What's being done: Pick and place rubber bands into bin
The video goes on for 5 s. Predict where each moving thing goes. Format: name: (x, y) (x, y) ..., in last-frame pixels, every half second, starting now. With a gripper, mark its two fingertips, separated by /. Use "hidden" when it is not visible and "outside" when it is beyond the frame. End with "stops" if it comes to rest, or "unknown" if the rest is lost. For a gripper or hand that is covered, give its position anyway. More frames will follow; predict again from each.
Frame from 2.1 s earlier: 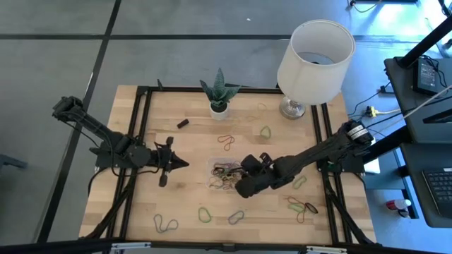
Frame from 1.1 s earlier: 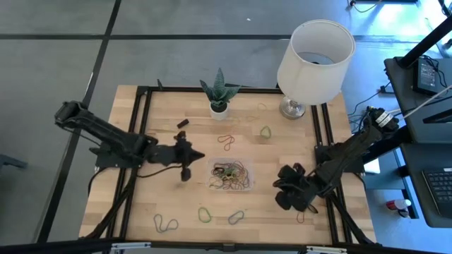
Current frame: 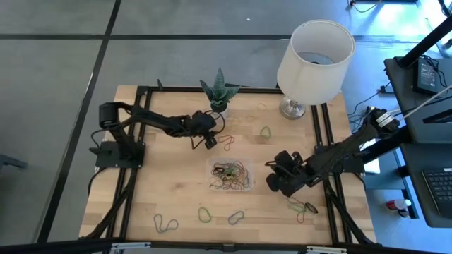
pale yellow rubber band: (215, 131) hidden hidden (224, 140) (233, 158) (236, 175) hidden hidden hidden (217, 183) (217, 183)
robot's left gripper: (215, 127)/(217, 132) (215, 132)/(216, 134) (216, 132)/(216, 132) (221, 137)/(221, 137) (231, 155)/(231, 156) (232, 182)/(232, 182) (229, 187)/(229, 188) (228, 184)/(230, 188) (228, 183)/(230, 188) (225, 188)/(225, 188) (211, 186)/(211, 186)
robot's right gripper: (271, 168)/(272, 168) (270, 164)/(271, 164) (272, 163)/(272, 163) (275, 170)/(275, 170) (278, 170)/(278, 170) (279, 174)/(279, 174) (279, 174)/(279, 174) (279, 174)/(279, 174) (279, 174)/(279, 174) (276, 172)/(276, 172) (279, 169)/(279, 169)

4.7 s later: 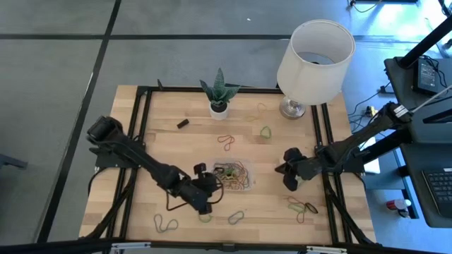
narrow green rubber band: (299, 182) hidden hidden hidden hidden hidden hidden hidden hidden (227, 171) (227, 171)
robot's left gripper: (218, 188)/(218, 189) (206, 181)/(206, 181) (200, 167)/(200, 167) (195, 159)/(195, 159) (192, 158)/(192, 158) (189, 156)/(189, 156) (188, 157)/(188, 157) (187, 158)/(187, 158) (187, 158)/(187, 158) (191, 170)/(191, 170) (198, 188)/(198, 189)
robot's right gripper: (275, 171)/(275, 171) (290, 170)/(290, 170) (296, 182)/(300, 181) (298, 184)/(304, 183) (294, 185)/(294, 185) (269, 176)/(269, 176) (229, 170)/(229, 170) (231, 172)/(233, 170) (236, 174)/(238, 171) (268, 171)/(268, 171) (285, 170)/(285, 169)

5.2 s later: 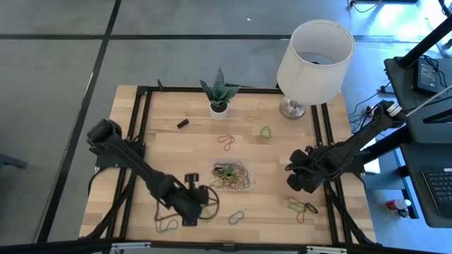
robot's left gripper: (203, 201)/(203, 201) (201, 210)/(201, 212) (183, 212)/(184, 216) (169, 227)/(170, 231) (165, 230)/(165, 230) (177, 221)/(177, 221) (210, 189)/(210, 189) (230, 172)/(230, 172) (218, 177)/(218, 177) (215, 176)/(216, 178) (215, 177)/(218, 183)

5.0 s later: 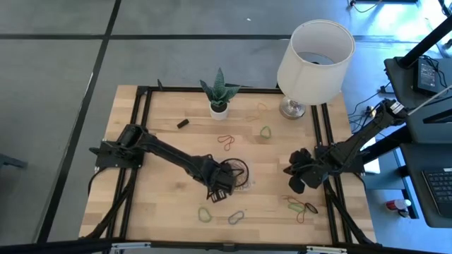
robot's left gripper: (215, 177)/(218, 183) (220, 162)/(220, 162) (206, 142)/(206, 142) (190, 137)/(190, 137) stops
robot's right gripper: (284, 172)/(284, 172) (275, 161)/(275, 161) (264, 149)/(264, 149) (244, 131)/(245, 131) (245, 122)/(251, 120) (248, 120)/(256, 118) (252, 125)/(253, 125) (256, 126)/(256, 126) (258, 126)/(260, 125) (253, 123)/(261, 121) (255, 122)/(262, 120)

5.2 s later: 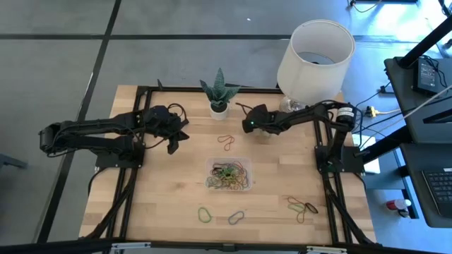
long yellow rubber band: hidden hidden hidden (246, 140) (234, 158) (223, 175) hidden hidden hidden hidden hidden
robot's left gripper: (189, 138)/(189, 138) (189, 138)/(189, 138) (189, 138)/(189, 138) (189, 138)/(189, 138) (188, 138)/(188, 138) (188, 139)/(188, 139) (188, 139)/(188, 139) (188, 139)/(188, 139) (188, 139)/(188, 139) (188, 139)/(188, 139) (186, 148)/(186, 148)
robot's right gripper: (256, 123)/(261, 121) (258, 126)/(259, 126) (253, 125)/(253, 125) (246, 132)/(246, 132) (232, 153)/(232, 153) (231, 173)/(231, 173) (221, 173)/(221, 173) (218, 165)/(218, 165) (216, 169)/(217, 169) (217, 170)/(222, 166) (244, 174)/(247, 171)

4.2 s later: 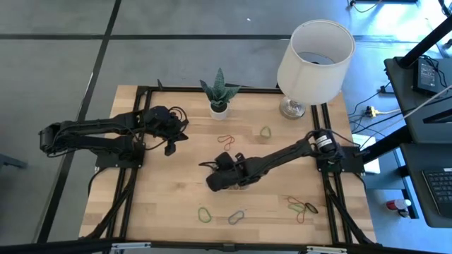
robot's left gripper: (188, 139)/(188, 139) (188, 140)/(188, 141) (186, 157)/(186, 157) (194, 189)/(194, 189) (196, 202)/(196, 205) (197, 202)/(199, 210) (202, 208)/(203, 213) (202, 214)/(202, 214) (223, 195)/(223, 195) (236, 166)/(236, 167) (237, 165)/(238, 168)
robot's right gripper: (216, 169)/(219, 167) (223, 170)/(228, 166) (258, 179)/(260, 177) (276, 206)/(276, 206) (286, 210)/(286, 210) stops

